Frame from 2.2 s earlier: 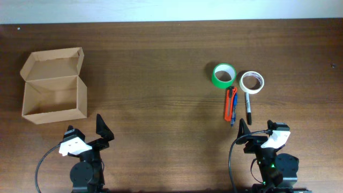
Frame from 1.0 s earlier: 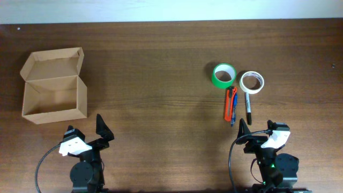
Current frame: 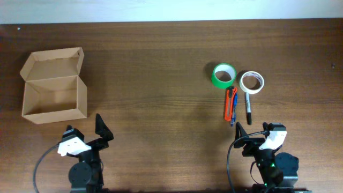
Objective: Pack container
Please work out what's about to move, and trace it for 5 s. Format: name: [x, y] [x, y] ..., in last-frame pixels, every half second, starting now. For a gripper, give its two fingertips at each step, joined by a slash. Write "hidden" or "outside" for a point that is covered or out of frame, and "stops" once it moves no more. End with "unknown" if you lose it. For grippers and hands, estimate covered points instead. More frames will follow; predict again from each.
open cardboard box: [54, 86] [54, 86] [54, 86] [54, 86] [54, 86] [64, 72] [77, 55] [123, 46] [138, 56] [154, 66] [169, 76]
robot's left gripper: [70, 126]/[96, 114] [47, 89]/[80, 76] [56, 91]/[90, 82] [66, 97]/[94, 89] [60, 105]/[83, 97] [86, 98]/[89, 97] [101, 73]/[101, 73] [151, 65]/[151, 65] [208, 80]/[208, 80] [199, 93]/[199, 93] [188, 88]/[202, 91]
robot's right gripper: [238, 124]/[263, 124] [250, 100]/[280, 101] [262, 56]/[293, 60] [254, 62]/[283, 68] [253, 63]/[281, 69] [253, 63]/[281, 69] [272, 64]/[301, 73] [329, 78]/outside [324, 80]/outside [320, 78]/[342, 101] [309, 74]/[332, 95]

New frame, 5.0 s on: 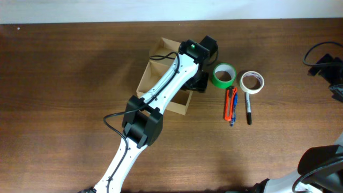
green tape roll: [223, 76] [223, 76] [223, 76] [223, 76] [223, 76] [224, 76] [227, 75] [211, 69] [166, 58] [164, 79] [161, 80]
robot's left gripper: [188, 88]/[202, 91] [182, 73]/[201, 78] [100, 24]/[131, 22] [24, 57]/[57, 45] [34, 85]/[64, 73] stops
robot's right gripper: [309, 74]/[332, 95] [289, 69]/[313, 86] [235, 66]/[264, 70] [223, 72]/[246, 77] [220, 77]/[237, 82] [232, 78]/[240, 80] [236, 79]/[237, 79] [247, 43]/[247, 43] [179, 55]/[179, 55] [175, 75]/[176, 75] [169, 73]/[169, 73]

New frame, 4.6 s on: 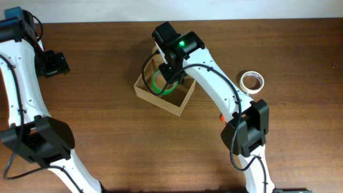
green tape roll: [164, 81] [160, 80] [157, 81] stops
white tape roll: [251, 82] [251, 82] [251, 82] [251, 82] [251, 82] [251, 82] [252, 77] [256, 55] [259, 32] [211, 42] [160, 68]
robot's right gripper: [173, 74]/[173, 74] [169, 75]/[169, 75] [165, 75]/[165, 75] [166, 76]/[176, 70] [297, 31]/[332, 36] [263, 77]/[279, 85] [255, 80]/[267, 90] [255, 89]/[260, 93] [261, 71]/[261, 71] [197, 31]/[197, 31] [169, 69]/[169, 69]

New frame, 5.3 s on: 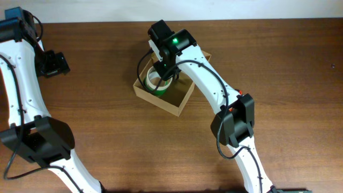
orange utility knife: [230, 105] [230, 105] [230, 105] [230, 105] [230, 105] [230, 105] [230, 105] [230, 105] [230, 106] [230, 104] [233, 87]
blue pen: hidden hidden hidden [234, 110] [234, 110] [234, 110] [234, 110] [236, 110] [243, 112] stops
robot's right gripper: [168, 72]/[168, 72] [165, 75]/[166, 75] [164, 78]/[168, 75] [226, 25]/[237, 21] [240, 86]/[249, 92] [226, 94]/[235, 101] [227, 97]/[237, 104] [225, 99]/[235, 105] [224, 100]/[234, 106] [231, 105]/[233, 105] [232, 79]/[233, 79]

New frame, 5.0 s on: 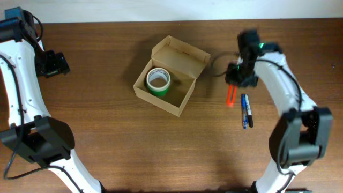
orange utility knife: [233, 87] [185, 70] [164, 90] [163, 87] [162, 89] [163, 91] [163, 93] [161, 96] hidden hidden [156, 100]
robot's right gripper: [232, 79]/[233, 79] [174, 71]/[175, 70] [158, 91]/[159, 89] [156, 84]/[157, 83] [156, 88]/[157, 87] [157, 90]/[157, 89] [158, 93]/[159, 92] [155, 97]/[157, 94] [154, 99]/[156, 93] [156, 96]/[159, 90] [215, 45]/[226, 37]

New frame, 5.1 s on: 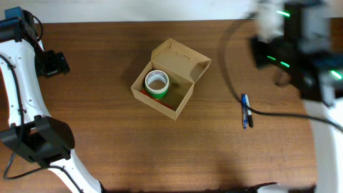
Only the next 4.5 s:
blue pen: [244, 112] [244, 112] [242, 111] [241, 110] [239, 108] [232, 93] [196, 49] [160, 83] [157, 96] [154, 101]
robot's right gripper: [247, 41]/[263, 34] [243, 100]/[253, 100] [237, 108]/[247, 109] [235, 109]/[245, 110] [239, 111]/[240, 111] [235, 95]/[235, 95] [190, 47]/[190, 47] [157, 91]/[157, 90] [156, 97]/[156, 97] [157, 104]/[160, 99]

